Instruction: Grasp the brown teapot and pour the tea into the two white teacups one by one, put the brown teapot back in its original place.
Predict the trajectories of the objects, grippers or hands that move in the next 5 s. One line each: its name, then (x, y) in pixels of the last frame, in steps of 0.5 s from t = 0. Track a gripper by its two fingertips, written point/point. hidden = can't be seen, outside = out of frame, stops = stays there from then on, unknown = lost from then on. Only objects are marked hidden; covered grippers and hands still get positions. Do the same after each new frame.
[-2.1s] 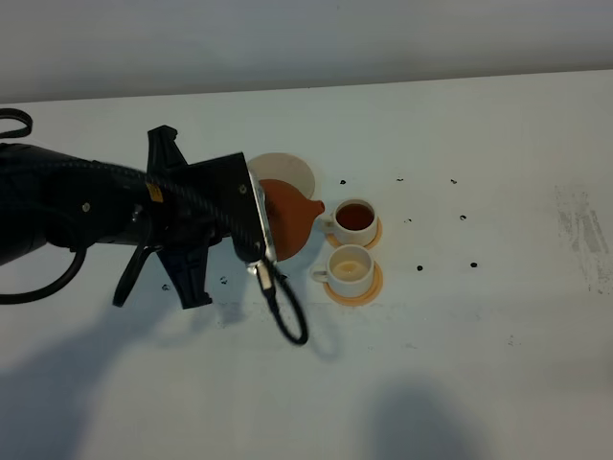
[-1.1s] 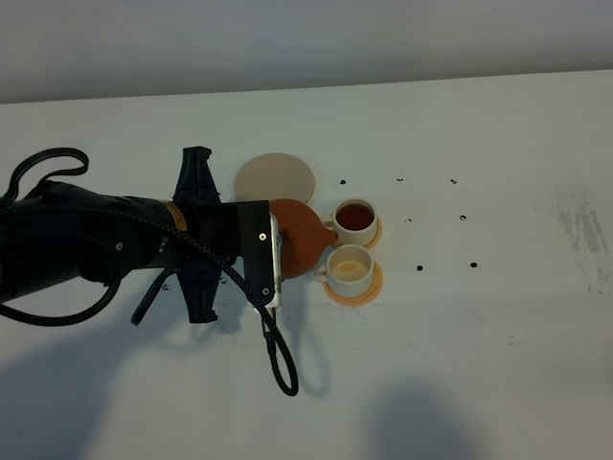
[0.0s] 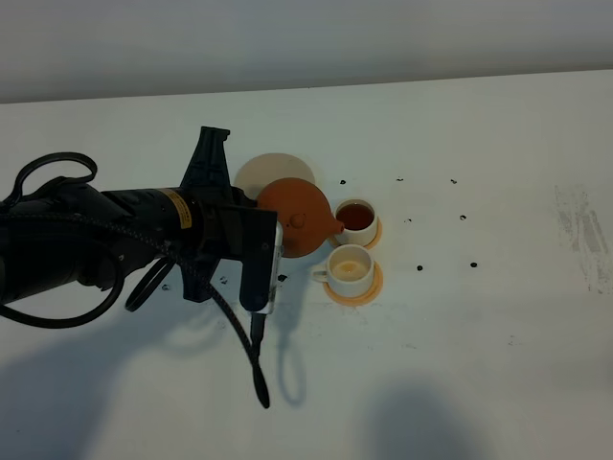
brown teapot: (293, 217) (297, 221) (300, 220) (301, 221) (302, 218) (304, 216) (305, 218) (306, 216) (306, 215) (305, 214) (303, 211)
black robot gripper: (257, 202)/(255, 213) (261, 206)/(258, 216) (267, 202)/(262, 213) (269, 201)/(263, 212) (273, 197)/(266, 207) (276, 193)/(269, 204) (278, 194)/(271, 204) (281, 191)/(272, 201) (280, 190)/(272, 201) (280, 188)/(271, 199) (279, 185)/(270, 196)

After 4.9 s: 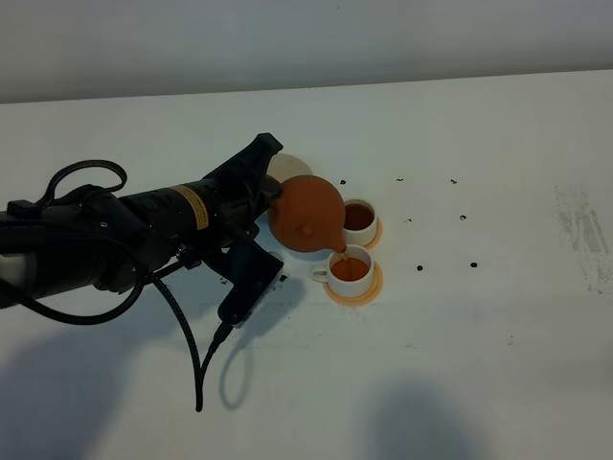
brown teapot: (306, 213) (298, 208) (298, 207) (299, 206) (301, 203) (302, 202) (302, 201) (303, 200) (303, 200) (298, 205) (275, 187)
black robot gripper: (282, 187)/(272, 197) (274, 182)/(265, 192) (275, 180)/(266, 190) (277, 178)/(267, 188) (279, 175)/(269, 185) (280, 174)/(270, 184) (281, 173)/(271, 183) (282, 172)/(272, 182) (281, 172)/(271, 182) (273, 179)/(264, 190) (240, 169)/(234, 184)

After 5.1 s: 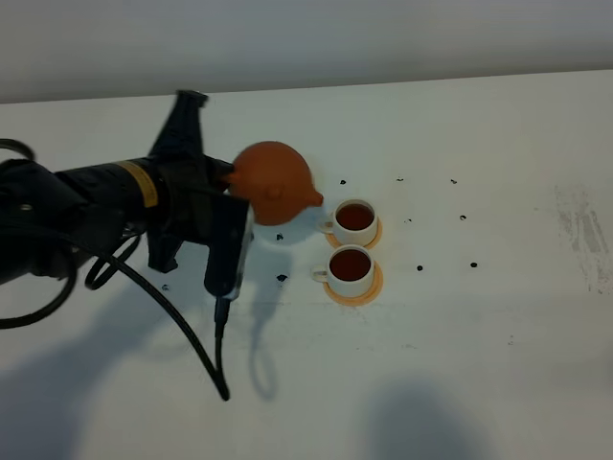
brown teapot: (271, 183) (230, 247) (225, 297) (254, 311) (261, 317) (259, 322) (229, 246) (219, 171) (237, 159) (248, 162) (257, 170)
black robot gripper: (234, 167)/(229, 183) (187, 248)/(190, 260) (182, 302)/(192, 312) (214, 315)/(223, 326) (223, 324)/(233, 336) (223, 334)/(233, 345) (192, 264)/(203, 274) (188, 193)/(200, 202) (207, 182)/(219, 189) (217, 181)/(230, 188) (227, 188)/(239, 196)

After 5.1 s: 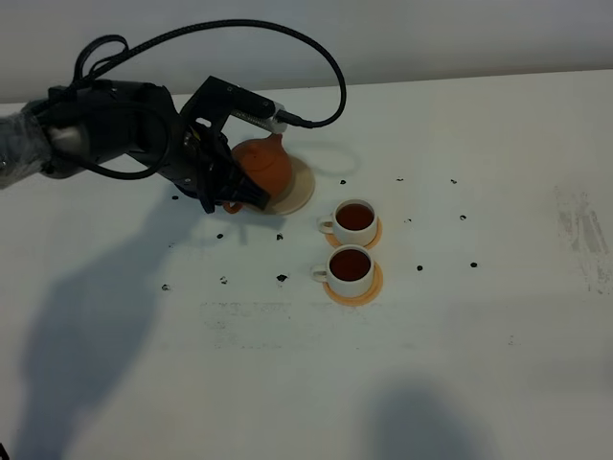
brown teapot: (259, 172) (262, 169) (273, 176) stops
black robot gripper: (229, 190)/(241, 197) (231, 187)/(244, 195) (240, 194)/(253, 201) (237, 194)/(249, 202) (233, 195)/(249, 204) (230, 196)/(250, 207) (223, 182)/(254, 185) (154, 152)/(195, 147) outside outside outside

